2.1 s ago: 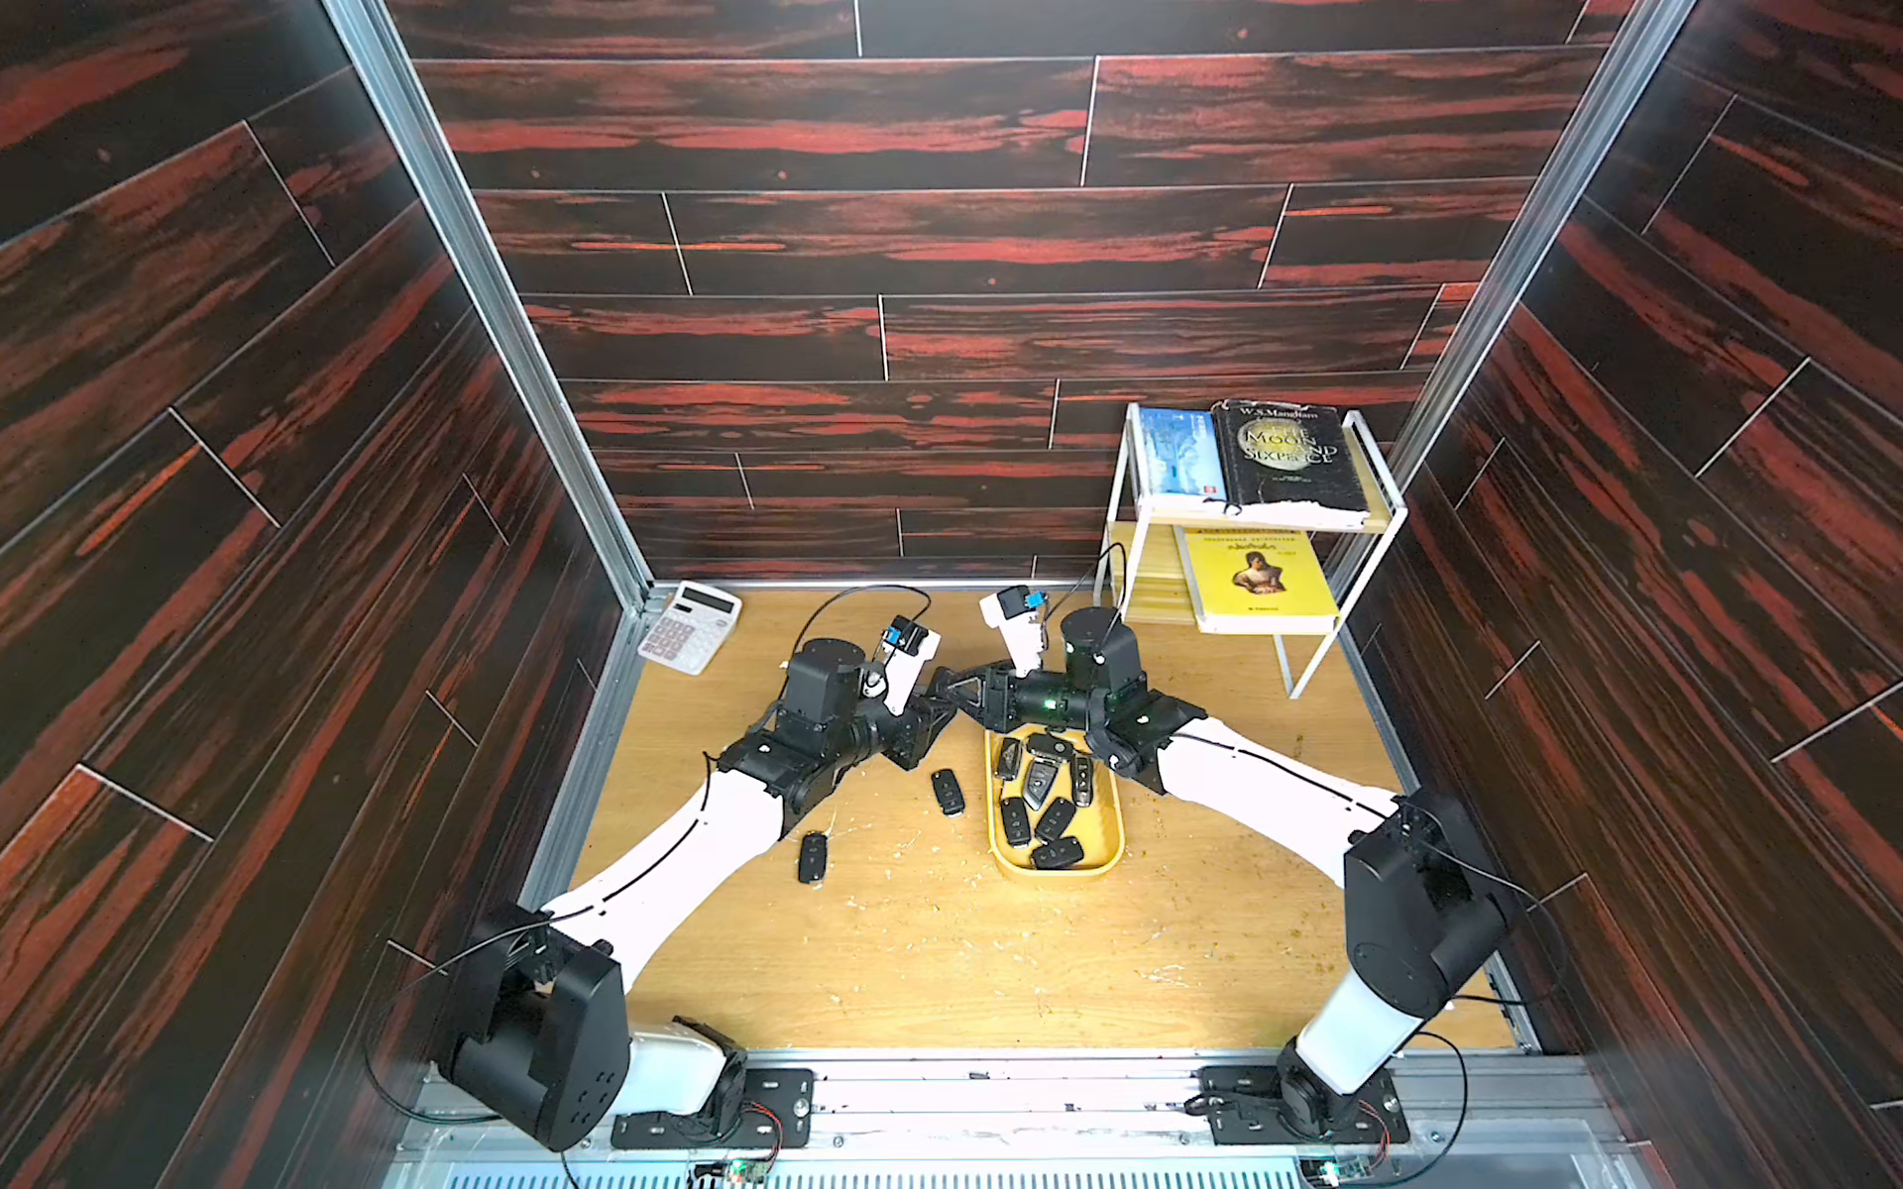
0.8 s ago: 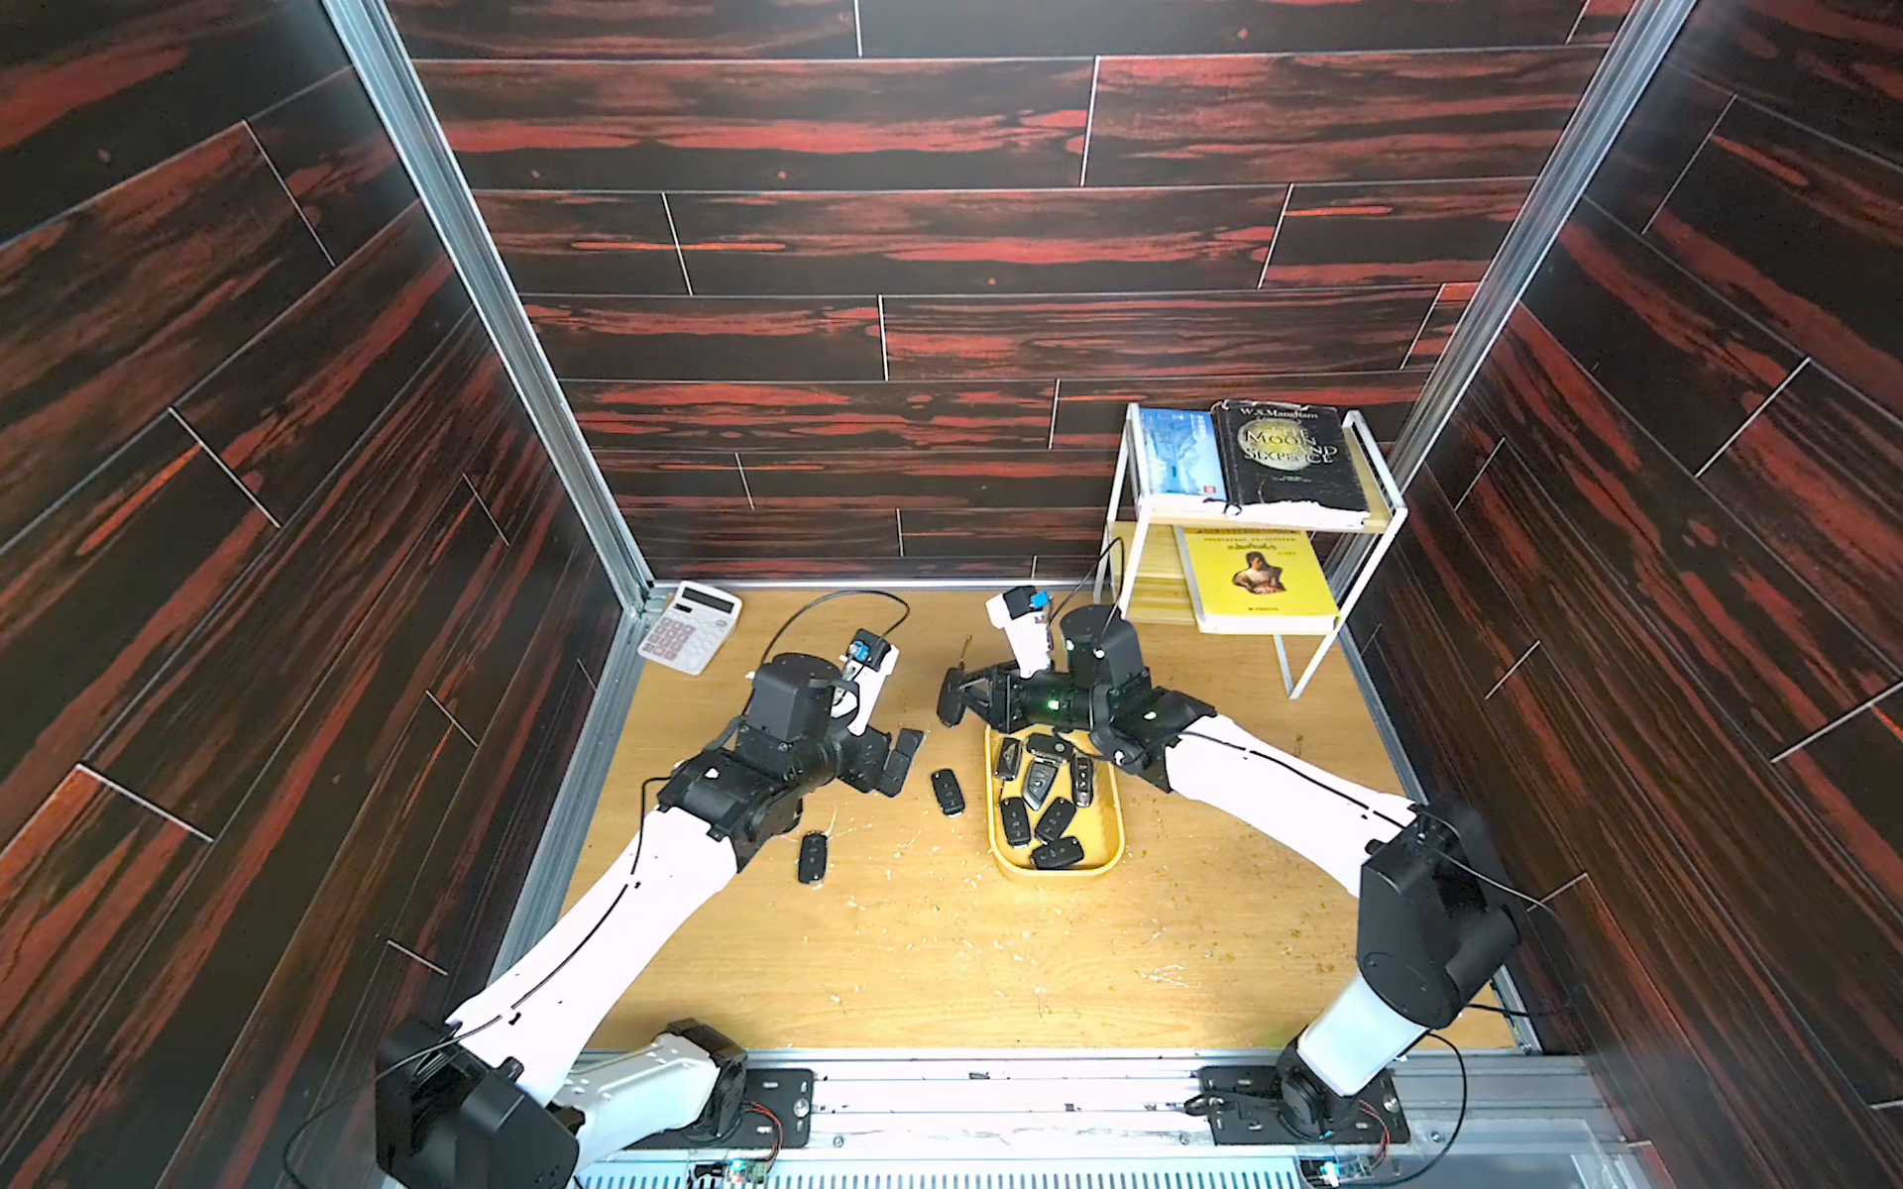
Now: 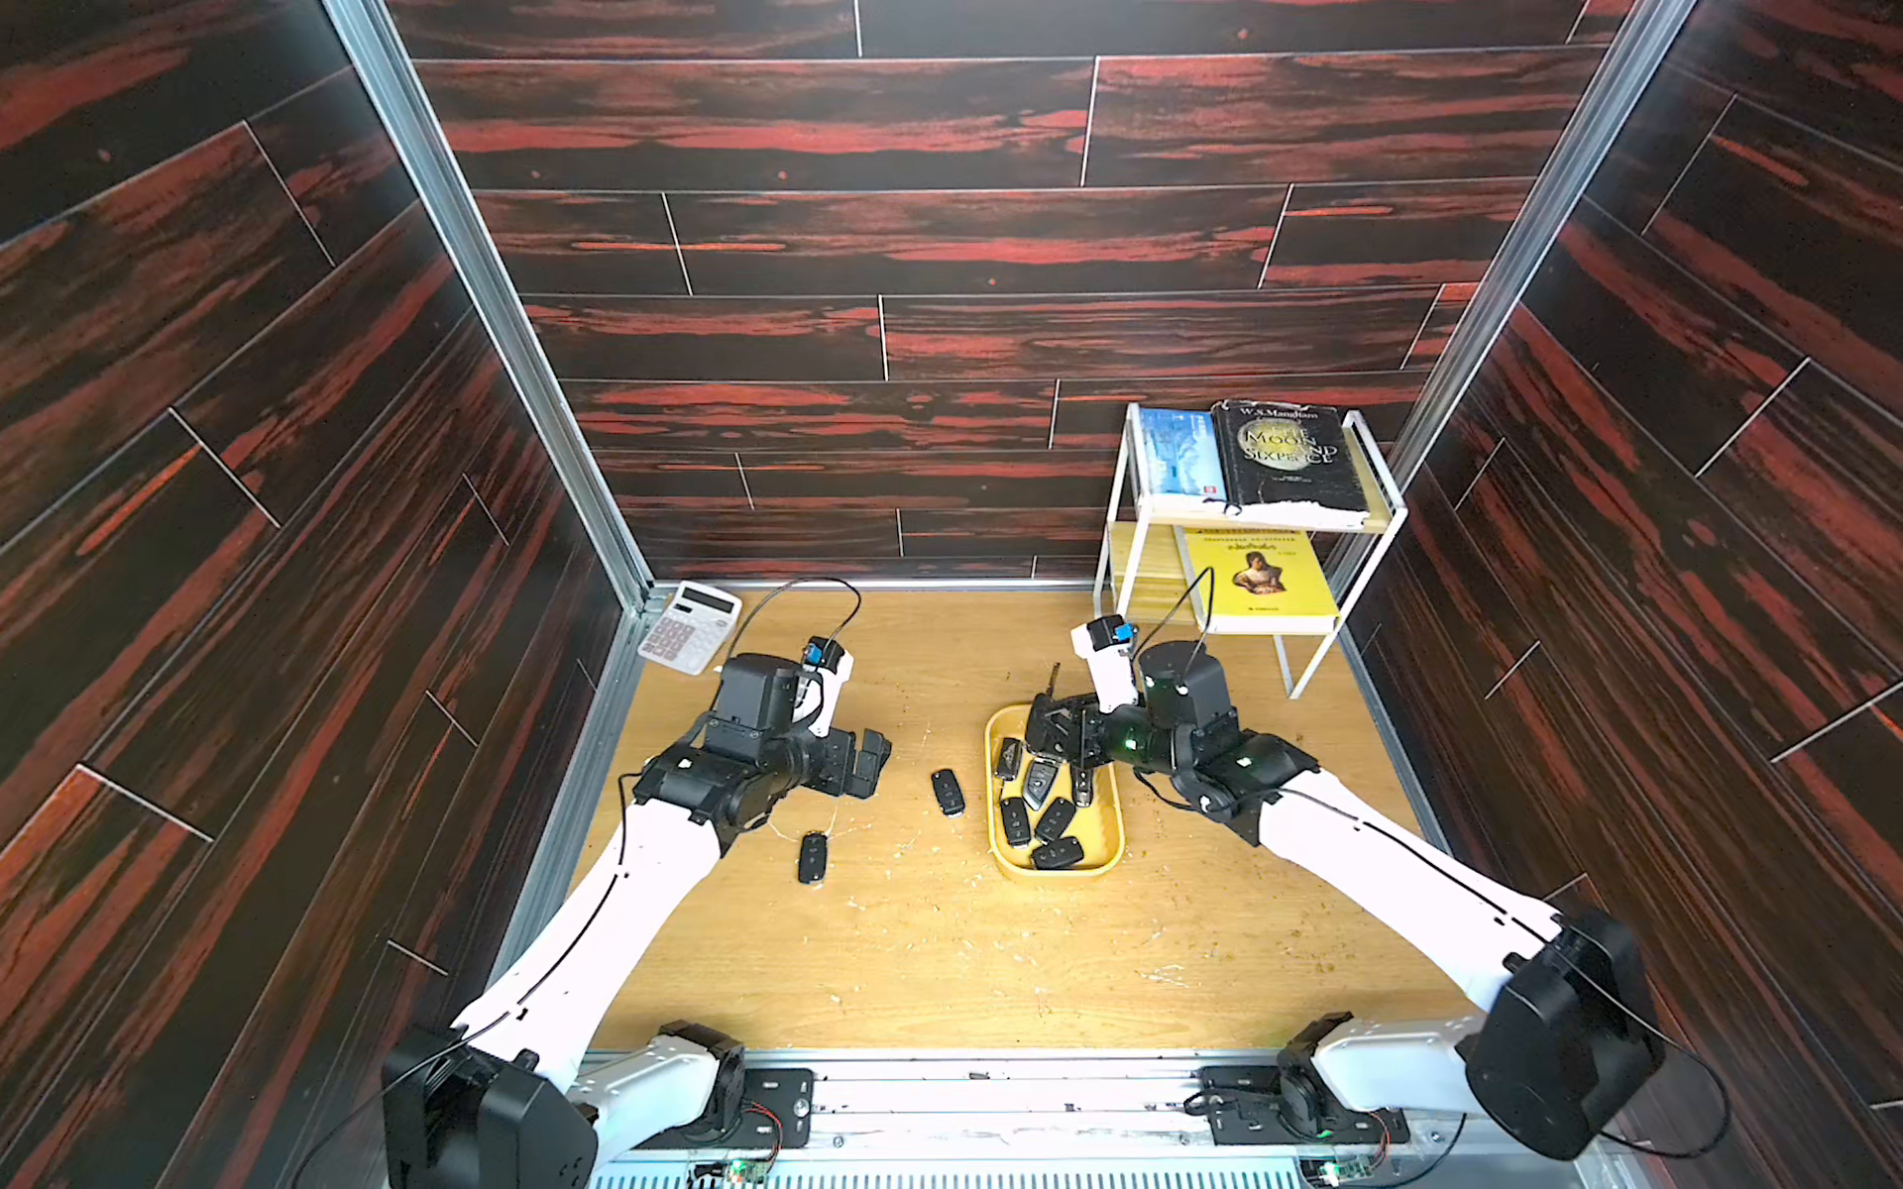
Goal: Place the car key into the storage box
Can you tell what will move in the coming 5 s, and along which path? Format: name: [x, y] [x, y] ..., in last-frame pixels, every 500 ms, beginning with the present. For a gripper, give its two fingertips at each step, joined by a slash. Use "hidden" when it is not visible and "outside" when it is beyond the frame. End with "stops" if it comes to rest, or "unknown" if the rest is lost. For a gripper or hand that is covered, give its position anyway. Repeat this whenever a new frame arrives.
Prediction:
black car key: [1038, 722] [1064, 750] [1077, 792] [1074, 810] [1078, 821] stops
black car key with silver trim: [812, 856] [812, 856] [812, 856] [812, 856] [812, 856] [812, 856] [812, 856] [812, 856] [812, 856] [829, 831] [861, 783]
left gripper: [883, 755]/[850, 740] [887, 755]/[852, 741] [883, 754]/[848, 742] [871, 746]/[838, 735] [866, 760]/[817, 761] [851, 803]/[753, 831] [842, 831]/[744, 857] [842, 846]/[752, 865] [834, 847]/[778, 859] [845, 825]/[812, 829] [874, 784]/[851, 778]
right gripper: [1035, 731]/[1044, 713] [1062, 759]/[1069, 741] [1073, 800]/[1080, 782] [1066, 812]/[1070, 790] [1060, 810]/[1052, 774] [1045, 797]/[1030, 751] [1038, 797]/[1015, 752] [1032, 786]/[1006, 746] [1041, 782]/[1018, 745] [1062, 784]/[1045, 751] [1085, 793]/[1074, 766]

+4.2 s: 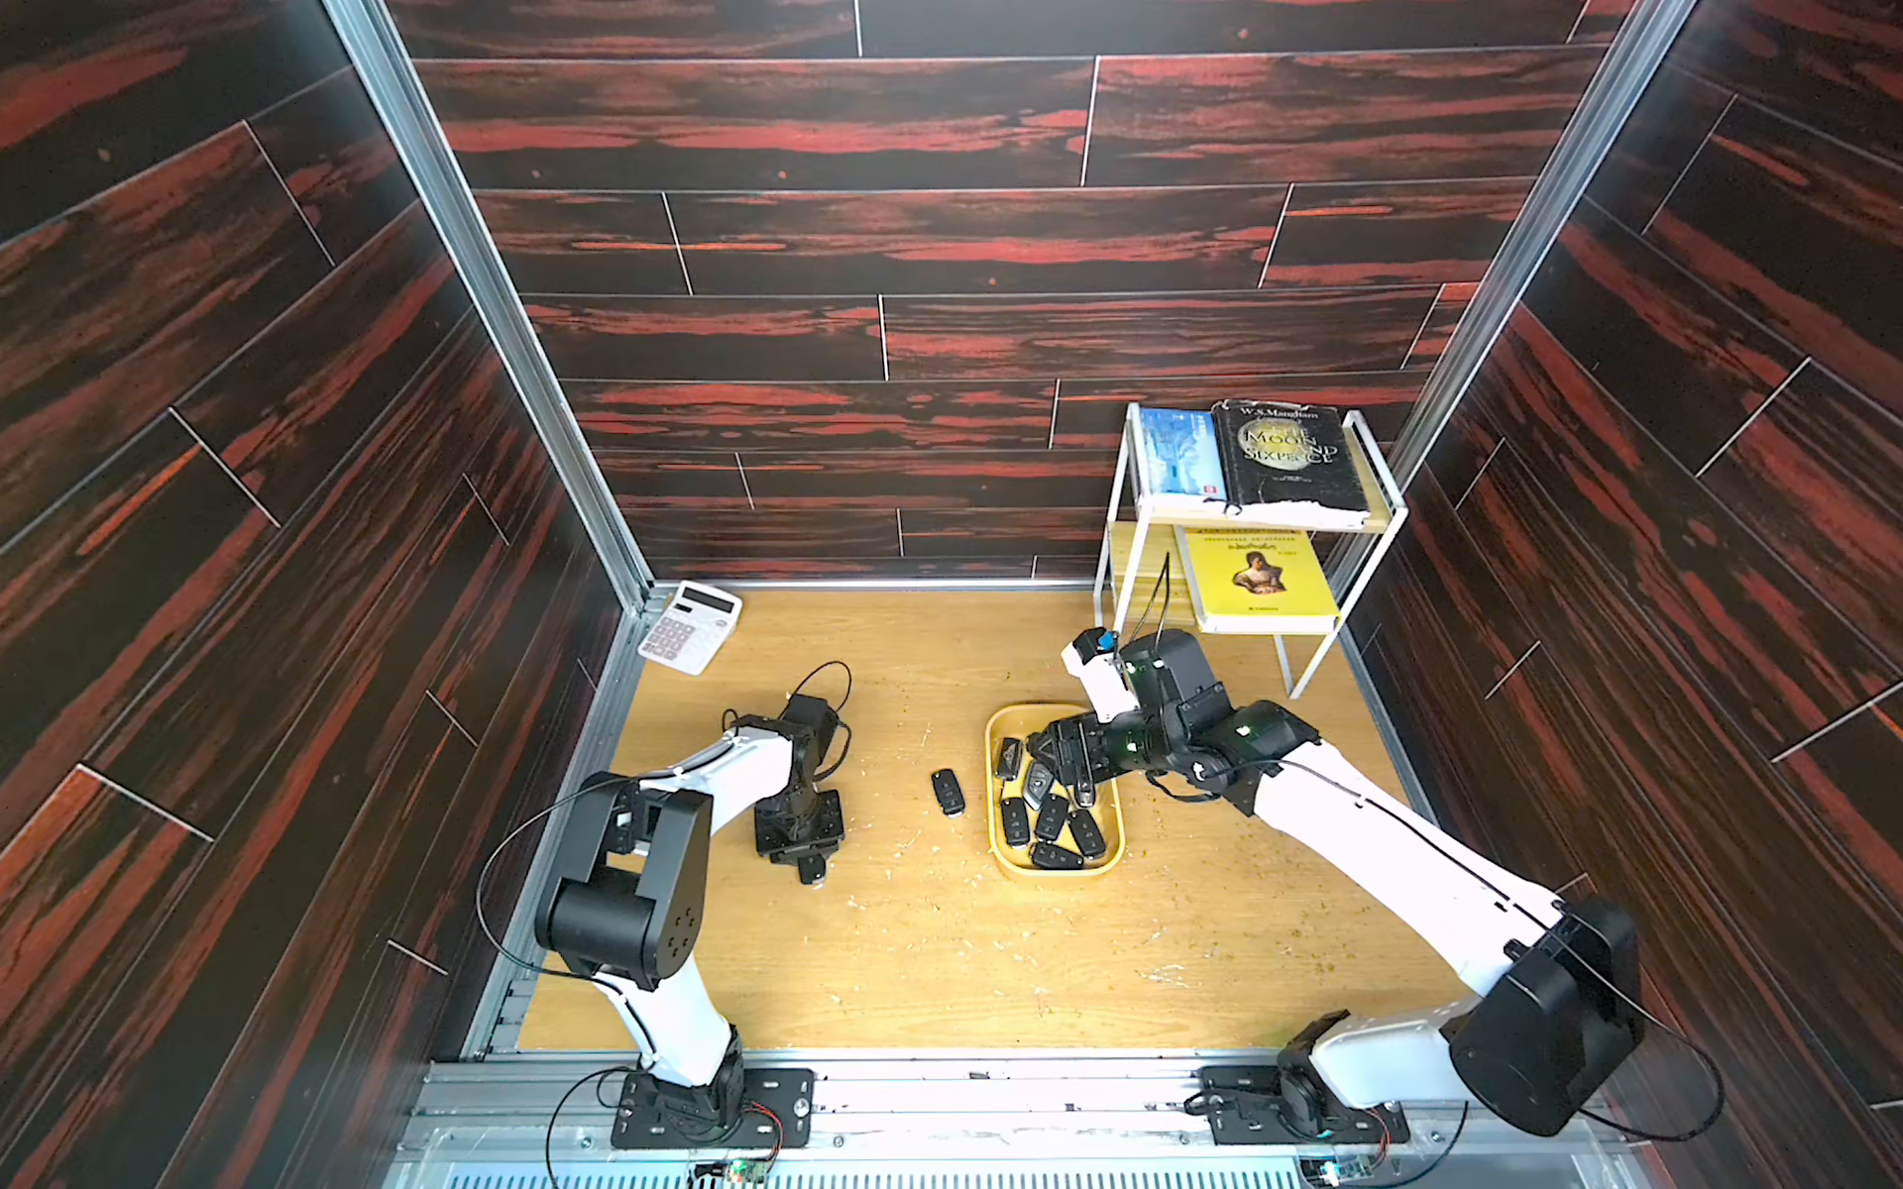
black car key with silver trim: [812, 856] [844, 808] [875, 761] [911, 724] [961, 731] [1003, 743] [1025, 767] [1029, 779] stops
left gripper: [830, 847]/[791, 856] [858, 806]/[830, 805] [887, 764]/[869, 754] [920, 733]/[911, 715] [970, 740]/[961, 722] [1012, 750]/[999, 739] [1039, 773]/[1015, 767] [1044, 781]/[1015, 779] [1044, 782]/[1012, 782] [1065, 789]/[999, 791] [1073, 788]/[996, 789]
right gripper: [1050, 779]/[1029, 743] [1073, 788]/[1059, 758] [1096, 798]/[1088, 773] [1115, 806]/[1112, 785] stops

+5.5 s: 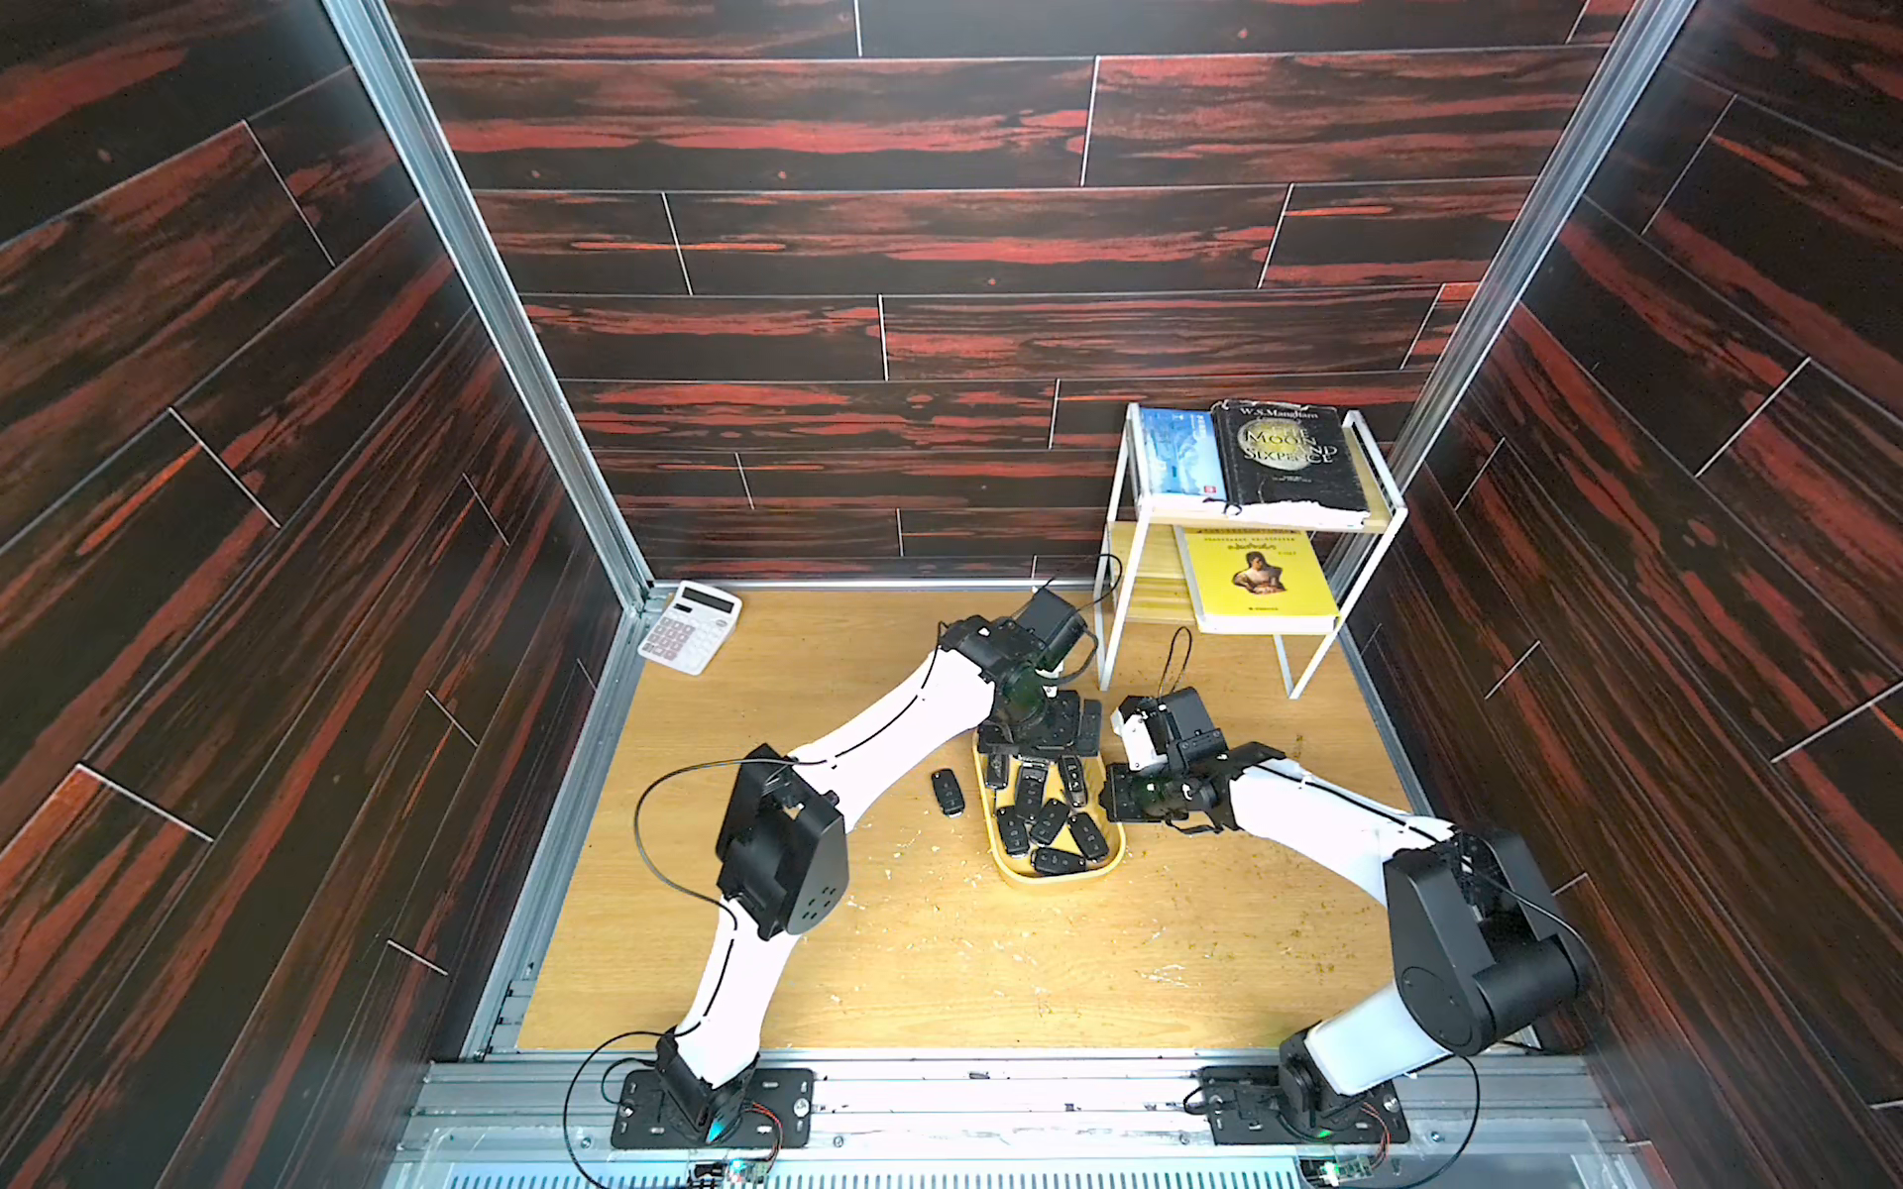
left gripper: [1091, 743]/[996, 740] [942, 749]/[866, 756] [852, 751]/[775, 774] [824, 746]/[724, 792] [781, 743]/[682, 808] [778, 746]/[680, 816] [781, 752]/[685, 823] stops
right gripper: [1109, 811]/[1109, 788] [1109, 811]/[1109, 788] [1101, 810]/[1112, 790] [1090, 803]/[1121, 791] [989, 787]/[984, 750] [918, 825]/[899, 783] [902, 841]/[880, 803] [900, 844]/[877, 808] [910, 829]/[891, 792] [920, 827]/[902, 788] [924, 822]/[906, 785]

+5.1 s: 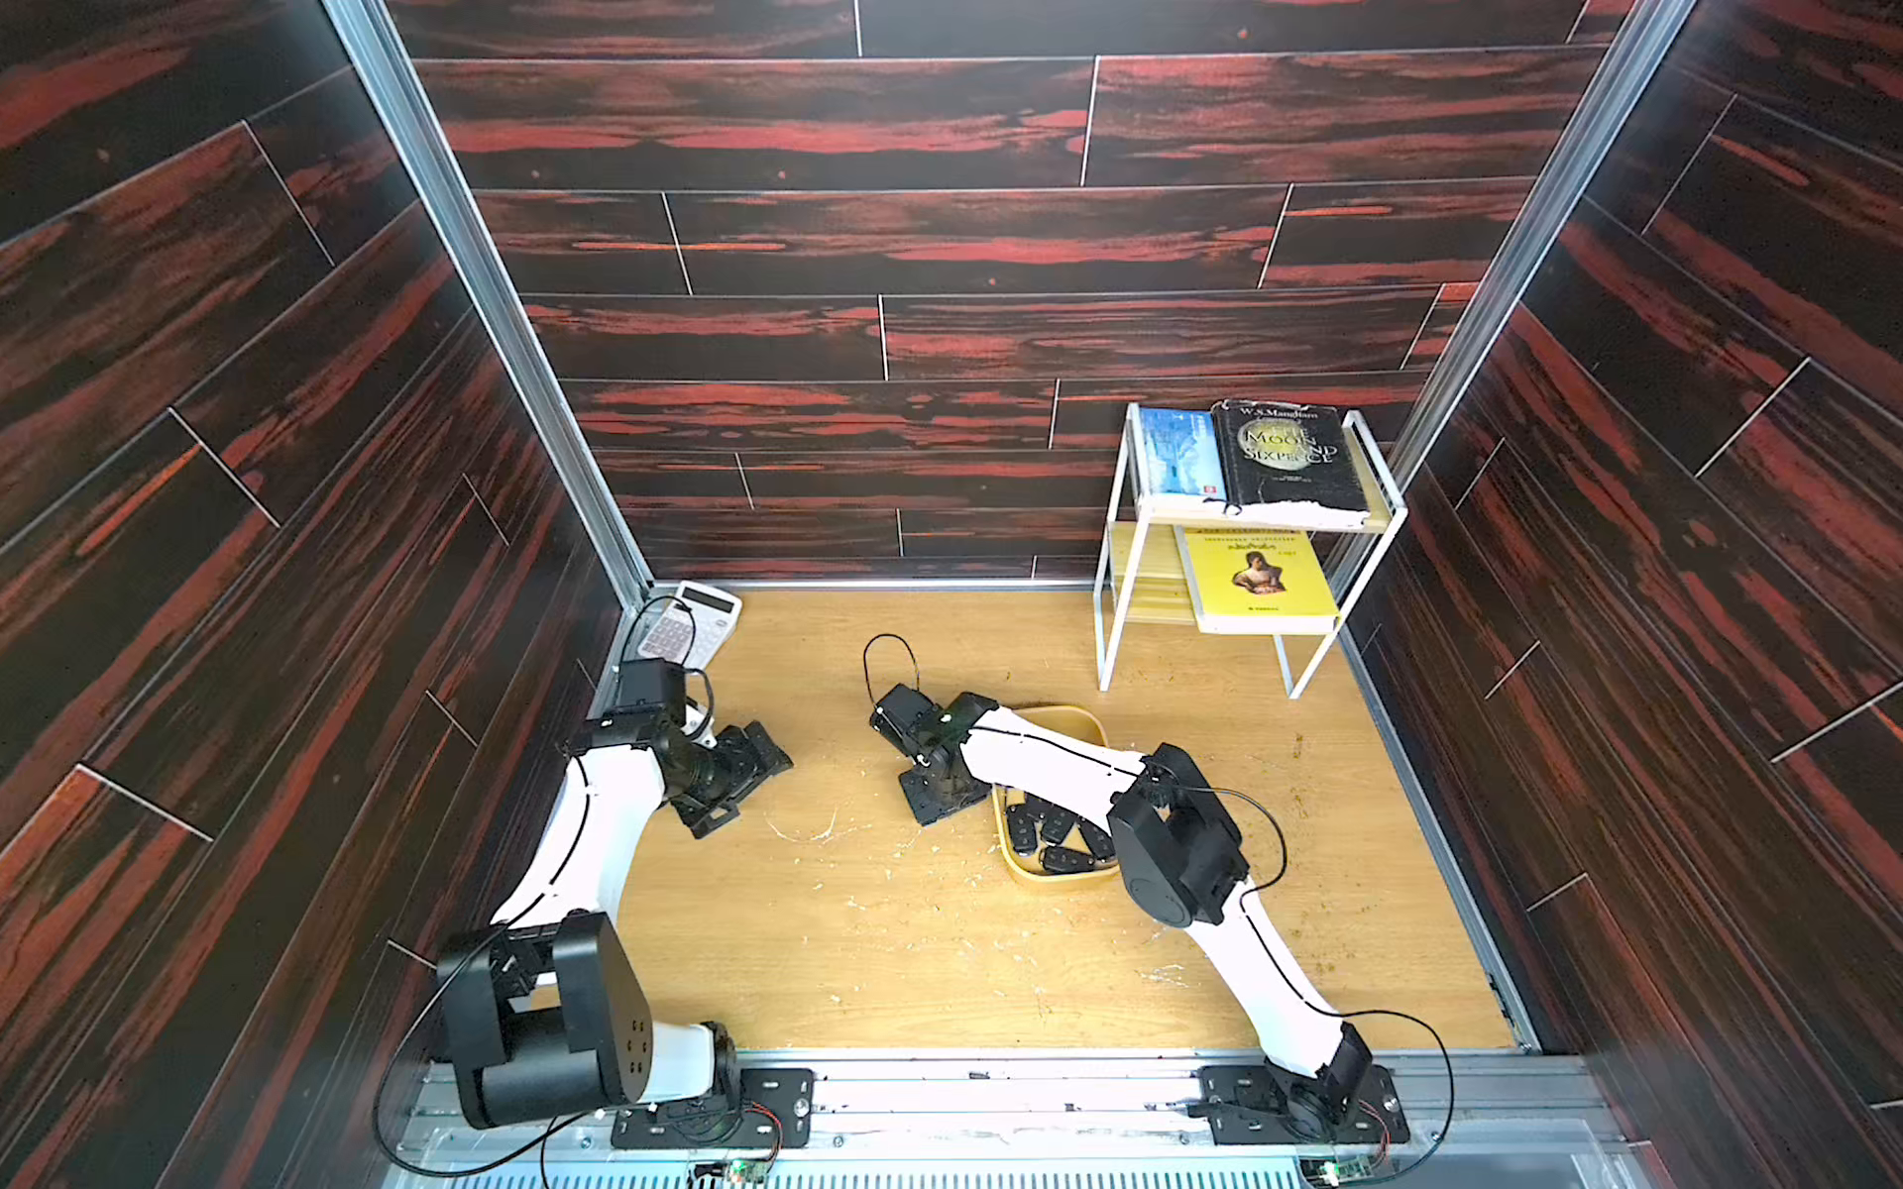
left gripper: [785, 755]/[696, 829] [788, 757]/[698, 829] [827, 727]/[752, 762] [876, 687]/[818, 679] [934, 682]/[893, 650] [978, 700]/[946, 672] [994, 759]/[952, 709] [965, 809]/[920, 736] [872, 746]/[798, 713] [780, 684]/[676, 691] [763, 718]/[667, 734]
right gripper: [925, 820]/[907, 785] [925, 820]/[909, 787] [970, 823]/[955, 791] [1027, 825]/[1012, 795] [1055, 817]/[1042, 789] [1064, 813]/[1052, 785] [1066, 818]/[1048, 783] [1071, 813]/[1050, 769] [1099, 783]/[1086, 732] [1127, 752]/[1123, 694] [1179, 765]/[1189, 714]

